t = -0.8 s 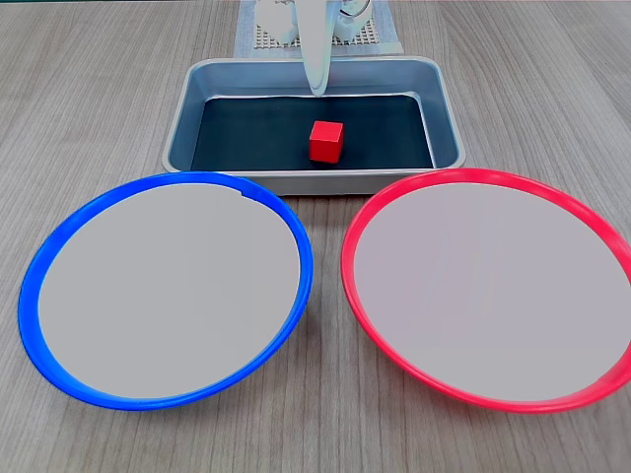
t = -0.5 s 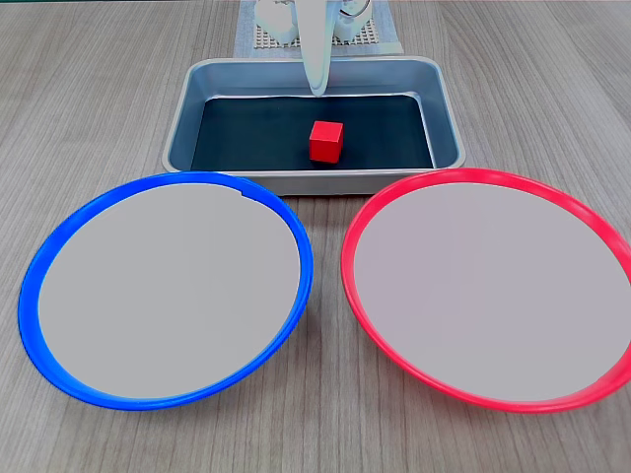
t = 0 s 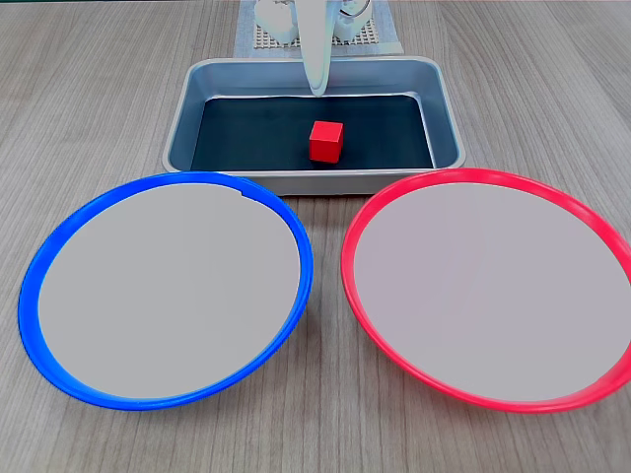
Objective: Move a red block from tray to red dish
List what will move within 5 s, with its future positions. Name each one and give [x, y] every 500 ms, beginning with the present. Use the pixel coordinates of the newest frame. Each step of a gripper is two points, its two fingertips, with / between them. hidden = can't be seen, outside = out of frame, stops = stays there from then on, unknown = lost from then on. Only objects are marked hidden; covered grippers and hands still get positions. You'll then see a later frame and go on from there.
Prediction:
red block: [326, 142] [326, 142] [326, 142] [326, 142] [325, 139] [340, 124] [444, 101] [475, 164] [488, 249] [497, 305] [497, 305]
white robot gripper: [318, 95]/[315, 87] outside outside outside [299, 134]/[348, 141] [321, 125]/[361, 130] [417, 107]/[473, 108] [440, 159]/[509, 160] [445, 229]/[526, 232] [449, 276]/[537, 279] outside

